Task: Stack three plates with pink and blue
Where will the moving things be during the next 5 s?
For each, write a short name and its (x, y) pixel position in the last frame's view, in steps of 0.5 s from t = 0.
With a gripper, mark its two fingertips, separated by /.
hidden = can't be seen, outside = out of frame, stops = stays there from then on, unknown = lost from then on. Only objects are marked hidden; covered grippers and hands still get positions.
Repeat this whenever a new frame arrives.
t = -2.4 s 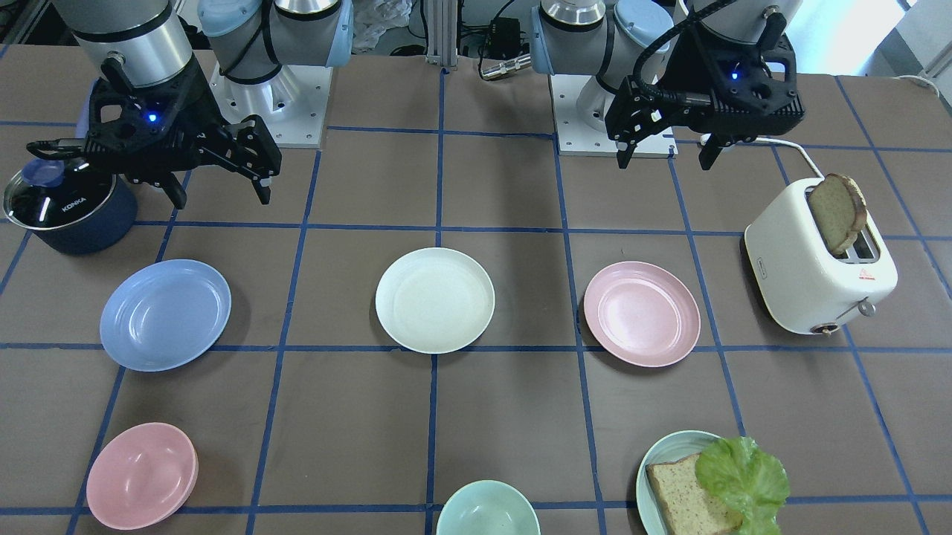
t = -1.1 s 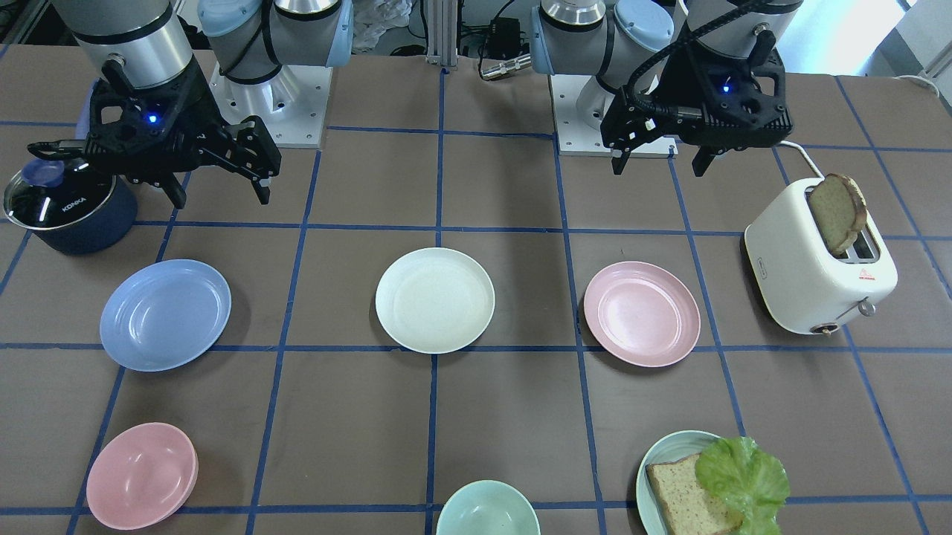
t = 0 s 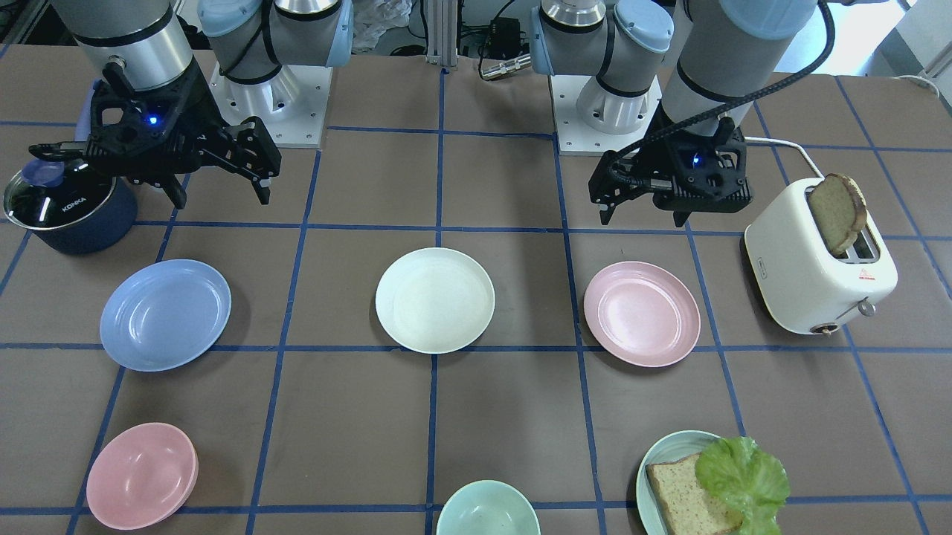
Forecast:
robot's left gripper: (668, 233)/(603, 232) (661, 248)/(599, 247) (659, 256)/(599, 255) (652, 270)/(594, 269) (635, 288)/(581, 288) (616, 292)/(570, 291) (599, 295)/(564, 294) (589, 303)/(568, 302) (596, 310)/(578, 309) (594, 313)/(585, 313) (594, 316)/(591, 316)
robot's right gripper: (263, 199)/(188, 203) (264, 199)/(188, 203) (261, 202)/(187, 205) (258, 204)/(184, 207) (234, 212)/(162, 214) (180, 256)/(117, 258) (131, 296)/(73, 303) (125, 304)/(73, 312) (124, 309)/(84, 314) (119, 310)/(110, 312) (92, 311)/(89, 311)

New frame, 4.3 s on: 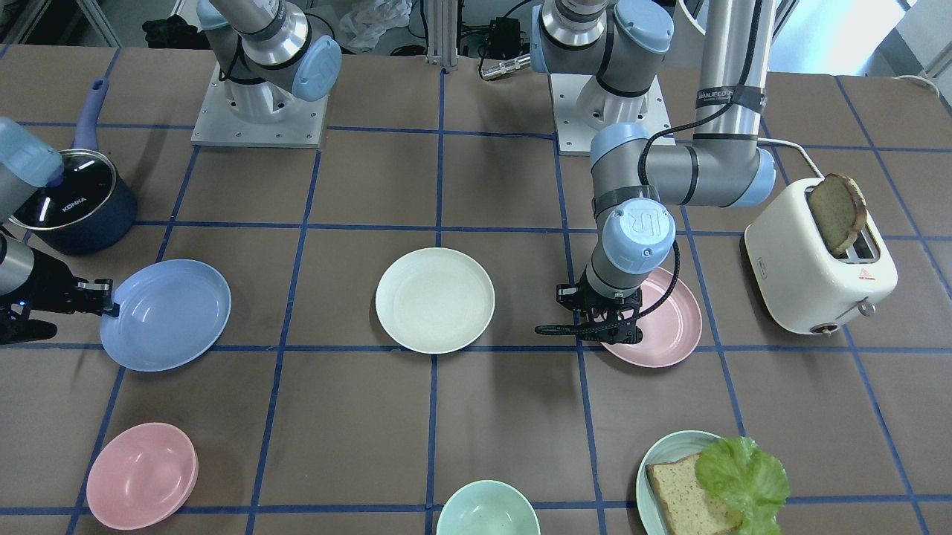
pink plate: (644, 314) (645, 322) (635, 333) (598, 339) (542, 319) (501, 304) (472, 296) (443, 287) (440, 287) stops
blue plate: (165, 315) (152, 313) (141, 313) stops
robot's left gripper: (596, 312)/(582, 311) (593, 315)/(589, 314) (582, 319)/(579, 318) (542, 319)/(539, 318) (478, 291)/(475, 291) (426, 274)/(423, 273) (400, 271)/(398, 271) (390, 279)/(388, 279) stops
robot's right gripper: (119, 311)/(107, 312) (106, 311)/(102, 311) (73, 312)/(69, 313) stops

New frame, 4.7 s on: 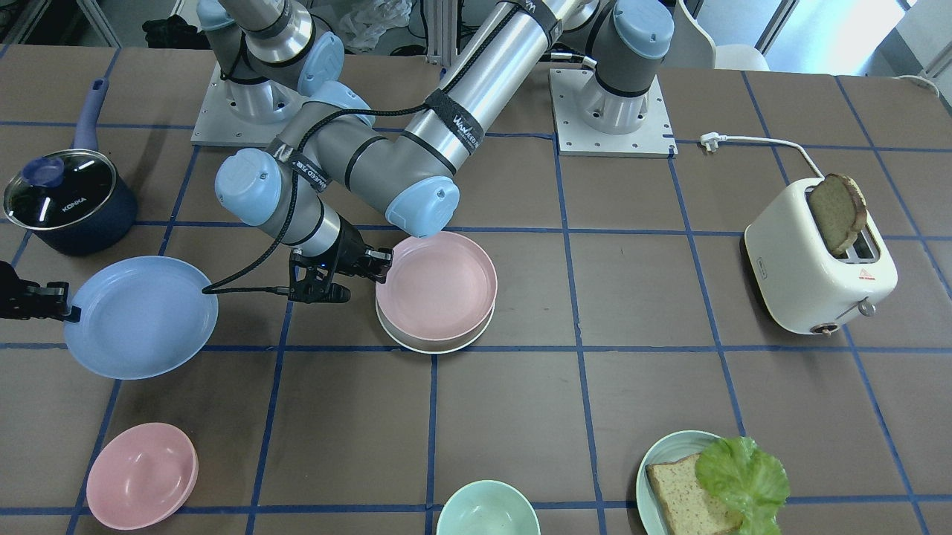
blue plate: (141, 317) (145, 317) (148, 317) (151, 317) (163, 317) (180, 317) (198, 318) (232, 311) (280, 298) (327, 287) (369, 292)
robot's left gripper: (384, 279)/(382, 279) (385, 281)/(383, 281) (382, 287)/(380, 287) (383, 289)/(381, 289) (395, 281)/(363, 282) (414, 261)/(361, 263) (483, 268)/(418, 266) (569, 276)/(495, 270) (634, 272)/(554, 263) (666, 254)/(583, 246) (676, 228)/(592, 221)
robot's right gripper: (77, 315)/(74, 316) (78, 315)/(75, 315) (83, 314)/(80, 315) (88, 314)/(85, 315) (89, 314)/(86, 314) (97, 313)/(94, 314) (122, 318)/(120, 319) (159, 307)/(156, 308) (214, 280)/(211, 280) (270, 271)/(267, 271) (338, 277)/(335, 277)

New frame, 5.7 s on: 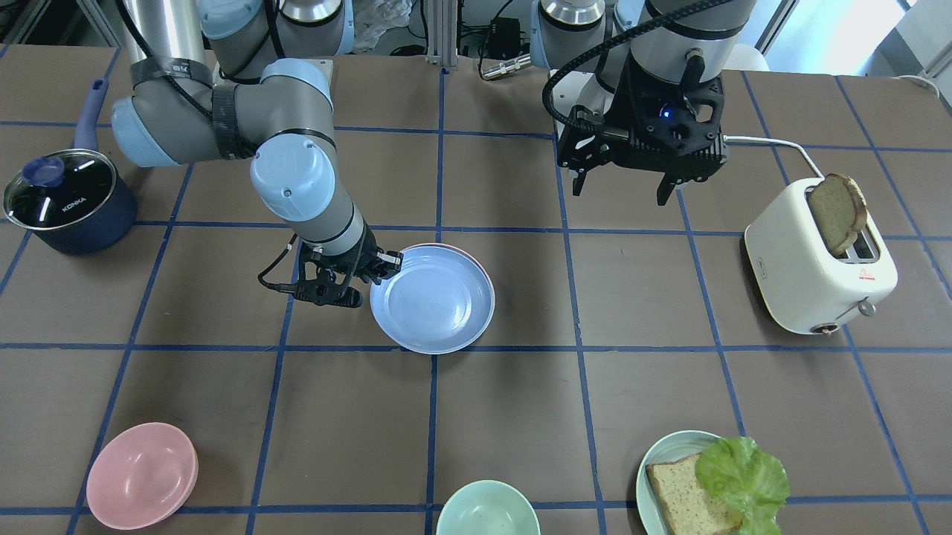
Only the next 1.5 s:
robot's right gripper: (376, 277)/(371, 277) (372, 294)/(334, 292) (310, 268)/(255, 270) (285, 187)/(208, 191)

